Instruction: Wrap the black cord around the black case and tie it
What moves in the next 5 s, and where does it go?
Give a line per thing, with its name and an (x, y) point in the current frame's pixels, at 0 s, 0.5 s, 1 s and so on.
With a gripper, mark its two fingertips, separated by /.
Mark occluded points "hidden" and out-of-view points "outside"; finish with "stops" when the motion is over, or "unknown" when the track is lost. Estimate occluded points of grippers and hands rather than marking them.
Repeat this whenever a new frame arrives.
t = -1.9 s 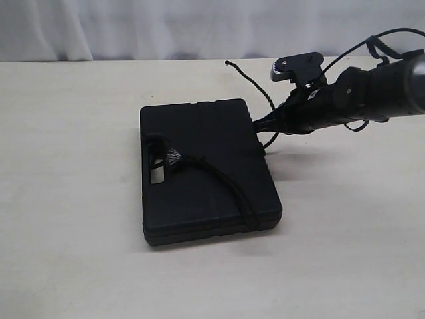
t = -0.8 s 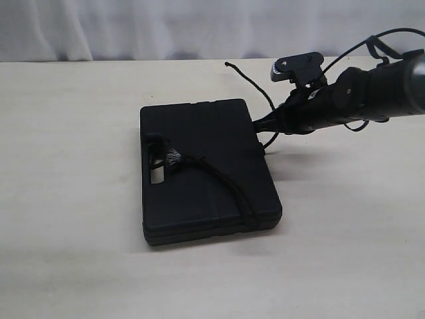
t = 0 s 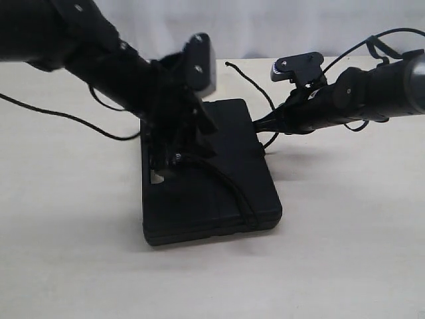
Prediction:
black cord: (214, 154) (214, 154) (215, 144) (202, 119) (197, 111) (192, 109) (189, 109) (190, 111) (192, 113) (195, 113) (190, 109)
robot's left gripper: (213, 128)/(213, 151) (242, 162)/(236, 189) (236, 172)/(236, 173) (190, 101)/(191, 102) (180, 91)/(181, 92) (164, 77)/(165, 78) (148, 80)/(149, 80) (149, 79)/(150, 79) (152, 85)/(153, 86) stops
robot's right gripper: (276, 123)/(278, 122) (276, 123)/(278, 122) (276, 123)/(278, 122) (276, 123)/(278, 122) (275, 115)/(277, 115) (247, 117)/(249, 116) (253, 119)/(255, 117) (256, 142)/(257, 140) (252, 111)/(271, 109) (252, 117)/(255, 116) (266, 106)/(268, 105)

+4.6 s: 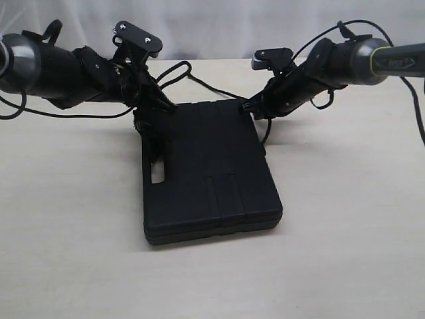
black cord: (195, 113) (189, 109) (183, 104) (182, 104) (185, 105) (190, 108) (196, 114) (201, 118) (201, 120) (202, 122) (202, 123)
robot's left gripper: (154, 87)/(155, 88) (154, 87)/(155, 88) (129, 71)/(130, 71) (125, 73)/(126, 74) (139, 78)/(140, 78) (164, 85)/(165, 85) (198, 88)/(199, 89) (197, 94)/(207, 107) (194, 76)/(205, 103) (190, 58)/(192, 88) (203, 73)/(205, 90)
robot's right gripper: (254, 115)/(256, 115) (261, 101)/(263, 100) (253, 103)/(256, 102) (251, 114)/(253, 112) (251, 110)/(253, 108) (253, 102)/(255, 101) (253, 102)/(255, 100) (253, 102)/(255, 100) (252, 102)/(254, 100) (245, 102)/(247, 100) (245, 102)/(246, 101)

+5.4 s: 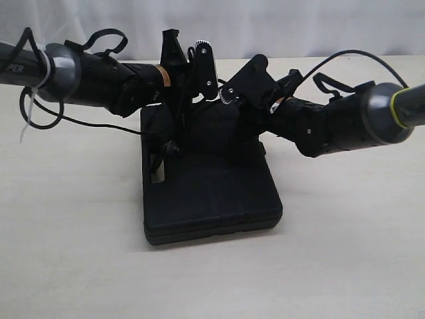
black cord: (203, 124) (203, 122) (206, 122) (207, 125) (206, 129) (206, 130) (205, 129) (206, 127) (210, 127) (212, 125) (214, 122)
robot's left gripper: (204, 80)/(204, 82) (199, 61)/(199, 63) (199, 53)/(199, 55) (225, 70)/(225, 72) (213, 64)/(213, 66) (213, 64)/(213, 65) (209, 64)/(209, 65) (217, 53)/(217, 54) (211, 52)/(214, 72) (198, 54)/(205, 94) (224, 112)/(225, 131)
robot's right gripper: (239, 104)/(241, 102) (226, 115)/(245, 92) (248, 73)/(281, 59) (244, 75)/(278, 68) (240, 107)/(269, 92) (241, 96)/(270, 80) (222, 102)/(249, 84) (212, 106)/(238, 88) (228, 98)/(230, 97) (258, 88)/(261, 87) (257, 78)/(260, 78)

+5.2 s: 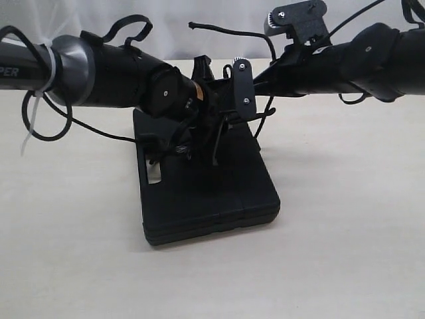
black cord: (215, 121) (218, 123) (227, 119) (230, 118) (234, 118) (241, 120) (245, 124) (246, 128) (246, 130) (250, 133) (250, 135)
robot's left gripper: (226, 116)/(226, 130) (213, 149)/(213, 149) (223, 103)/(227, 117) (235, 118)/(236, 121) (208, 128)/(208, 129) (200, 133)/(200, 134) stops
robot's right gripper: (261, 77)/(263, 77) (277, 79)/(280, 78) (301, 72)/(303, 71) (301, 72)/(304, 71) (302, 55)/(305, 55) (323, 83)/(326, 83) (343, 104)/(345, 104) (344, 94)/(374, 96) (329, 122)/(331, 122) (377, 131)/(379, 132) (369, 143)/(371, 143)

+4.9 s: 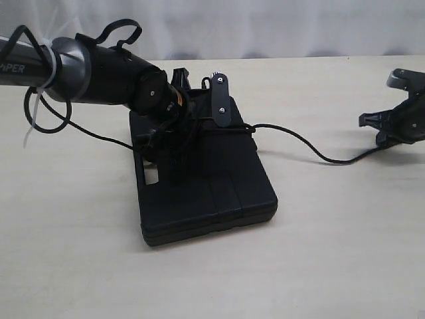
black plastic case: (200, 171) (200, 171) (200, 171) (200, 171) (196, 171) (190, 170) (186, 171) (185, 172) (179, 170) stops
black cord: (250, 135) (251, 134) (251, 134) (250, 134) (247, 131) (243, 127) (241, 126) (242, 130) (234, 122) stops
robot's left gripper: (200, 134)/(200, 135) (200, 134)/(200, 135) (200, 133)/(200, 135) (200, 133)/(200, 134) (201, 136)/(201, 137) (194, 136)/(194, 137) (168, 137)/(168, 138) (168, 141)/(169, 142) (163, 129)/(165, 139) (160, 92)/(169, 108) (131, 57)/(131, 57)
robot's right gripper: (376, 138)/(378, 139) (321, 134)/(339, 128) (296, 142)/(317, 129) (307, 141)/(309, 140) (326, 145)/(328, 144) (334, 117)/(337, 116) (314, 106)/(317, 105) (333, 124)/(341, 121) (348, 125)/(375, 121) (362, 118)/(364, 118) (352, 93)/(354, 93)

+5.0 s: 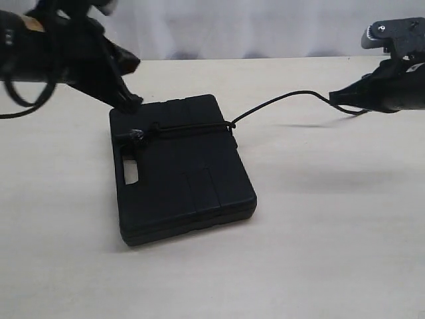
robot's left gripper: (131, 57)/(131, 57) outside outside outside outside outside outside outside outside outside outside
robot's right gripper: (352, 93)/(354, 93) (357, 92)/(360, 91) outside outside stops

